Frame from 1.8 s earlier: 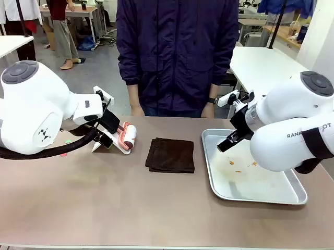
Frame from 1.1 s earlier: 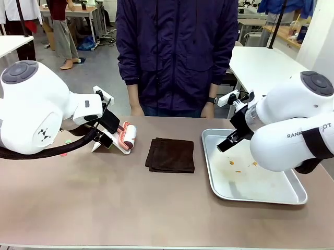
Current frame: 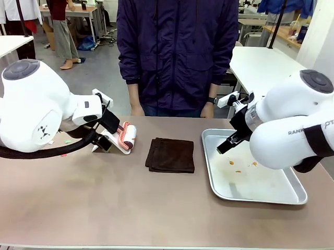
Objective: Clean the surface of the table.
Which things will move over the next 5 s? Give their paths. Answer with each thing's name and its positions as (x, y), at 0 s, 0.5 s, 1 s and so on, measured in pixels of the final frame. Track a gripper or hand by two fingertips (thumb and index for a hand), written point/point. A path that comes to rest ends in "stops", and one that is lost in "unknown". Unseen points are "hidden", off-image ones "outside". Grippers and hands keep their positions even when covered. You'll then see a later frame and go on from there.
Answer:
robot's left gripper: (107, 151)/(88, 140) (88, 140)/(68, 139) (13, 108)/(11, 123) outside (2, 109)/(5, 128) (2, 110)/(3, 129) (40, 96)/(32, 109) (101, 98)/(86, 105) (107, 110)/(89, 116) (108, 117)/(90, 123) (109, 117)/(91, 123)
robot's right gripper: (236, 140)/(218, 151) (246, 148)/(229, 148) (304, 139)/(301, 123) outside outside outside (322, 128)/(317, 109) (239, 136)/(218, 125) (204, 148)/(183, 141) (194, 150)/(173, 140) (193, 151)/(171, 141)

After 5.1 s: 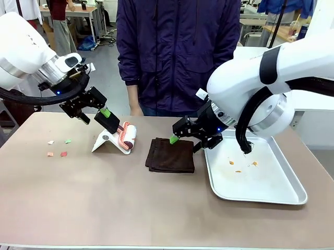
lint roller with black handle: (117, 129) (117, 129) (117, 129) (117, 129) (117, 129) (117, 129) (118, 128) (120, 124) (122, 121) (101, 119) (63, 108)
dark brown cloth: (171, 155) (171, 155) (171, 155) (171, 155) (171, 155) (170, 155) (169, 156) (168, 155) (167, 155) (180, 139) (215, 150)
robot's left gripper: (108, 117)/(90, 123) (112, 115)/(93, 122) (117, 113)/(99, 121) (115, 114)/(98, 122) (116, 115)/(99, 123) (115, 118)/(103, 124) (112, 120)/(108, 122) (114, 117)/(110, 119) (115, 112)/(111, 114) (91, 113)/(88, 117) (46, 102)/(46, 107)
robot's right gripper: (193, 151)/(172, 142) (194, 153)/(173, 145) (194, 154)/(173, 145) (194, 157)/(173, 150) (193, 156)/(172, 149) (188, 157)/(174, 152) (182, 156)/(179, 155) (181, 156)/(180, 155) (178, 147)/(176, 147) (182, 119)/(181, 118) (225, 138)/(225, 137)

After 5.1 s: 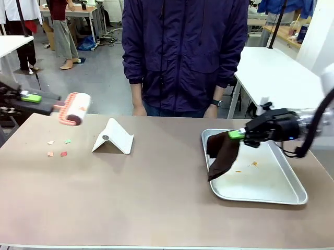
lint roller with black handle: (54, 106) (6, 118) (1, 120) (1, 120) (1, 120) (1, 120) (1, 120) (1, 120) (2, 123) (4, 131) (7, 139)
dark brown cloth: (223, 153) (289, 148) (311, 154) (309, 156) stops
hand on the left: (146, 117)/(141, 123) (148, 117)/(143, 123) (149, 117)/(145, 123) (147, 118)/(142, 123) (145, 117)/(140, 123) (135, 103)/(130, 108) (101, 99)/(87, 109) (91, 101)/(75, 112) (91, 101)/(74, 112) (90, 101)/(73, 112) (98, 100)/(84, 111)
hand on the right: (204, 120)/(208, 126) (206, 118)/(210, 124) (207, 120)/(211, 126) (206, 121)/(210, 127) (203, 121)/(208, 127) (202, 121)/(206, 128) (201, 121)/(206, 127) (201, 121)/(205, 127) (201, 121)/(205, 127) (200, 121)/(205, 127) (196, 120)/(200, 127)
robot's left gripper: (31, 101)/(32, 106) outside outside outside outside outside outside outside outside outside outside
robot's right gripper: (235, 136)/(236, 135) (310, 131)/(311, 129) (325, 142)/(326, 141) stops

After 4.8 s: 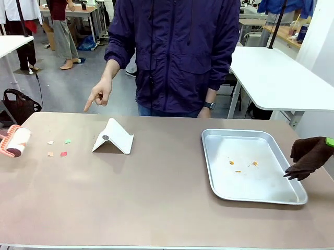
lint roller with black handle: (6, 137) (10, 141) (14, 141) (19, 139) (27, 140) (39, 139) (54, 138) (45, 129) (30, 117) (11, 118) (2, 124)
orange paper scrap: (50, 154) (50, 154) (50, 154) (50, 154) hidden (57, 148) (70, 145) (65, 134) (54, 123) (26, 119) hidden
hand on the left: (98, 100)/(85, 111) (97, 100)/(83, 111) (96, 100)/(82, 110) (95, 99)/(81, 110) (97, 99)/(85, 109) (124, 112)/(118, 119) (125, 117)/(122, 123) (125, 117)/(121, 123) (127, 117)/(122, 123) (137, 116)/(132, 122) (144, 115)/(139, 121)
hand on the right: (198, 121)/(202, 127) (193, 120)/(197, 126) (189, 119)/(194, 125) (188, 119)/(192, 125) (188, 119)/(192, 125) (190, 119)/(194, 125) (194, 120)/(198, 126) (194, 120)/(198, 126) (193, 119)/(198, 126) (198, 119)/(202, 125) (201, 119)/(205, 125)
robot's left gripper: outside outside (0, 132)/outside (6, 130)/(1, 133) (16, 131)/(11, 134) (30, 132)/(25, 134) (47, 131)/(42, 134) (53, 131)/(48, 134) (26, 113)/(24, 117) outside outside

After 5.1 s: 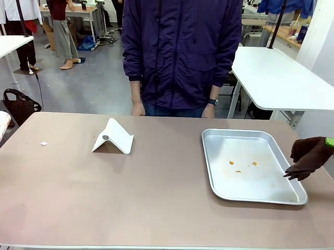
lint roller with black handle: (1, 124) (1, 125) (12, 125) (15, 133) (17, 135) (30, 133) (40, 131) (27, 121) (8, 109) hidden hidden
green paper scrap: hidden hidden hidden hidden hidden (54, 128) (65, 131) (68, 132) stops
orange paper scrap: hidden (4, 124) (28, 126) (34, 136) (38, 139) hidden hidden hidden hidden hidden hidden
pink paper scrap: hidden hidden hidden hidden hidden (57, 139) (61, 138) (41, 124) (16, 108) hidden hidden
hand on the left: (145, 115)/(140, 121) (143, 115)/(138, 122) (141, 116)/(137, 122) (141, 116)/(137, 122) (143, 116)/(138, 122) (146, 115)/(142, 121) (153, 115)/(149, 121) (152, 115)/(148, 121) (148, 115)/(144, 121) (143, 115)/(138, 121) (144, 117)/(139, 123)
robot's left gripper: outside outside outside outside outside (18, 129)/(15, 132) (30, 127)/(27, 130) (17, 128)/(15, 132) outside outside outside

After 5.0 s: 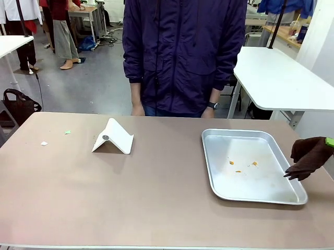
lint roller with black handle: hidden (1, 122) (8, 132) (13, 137) (16, 139) (17, 138) (21, 137) (28, 135) (46, 130) (58, 123) (48, 103)
pink paper scrap: hidden hidden (26, 136) (33, 140) (37, 143) (38, 142) hidden hidden (65, 133) (78, 127) (72, 107)
robot's left gripper: outside outside outside outside outside outside (5, 132)/(2, 137) (14, 131)/(10, 135) (38, 126)/(34, 129) (53, 122)/(50, 125) (49, 115)/(46, 119)

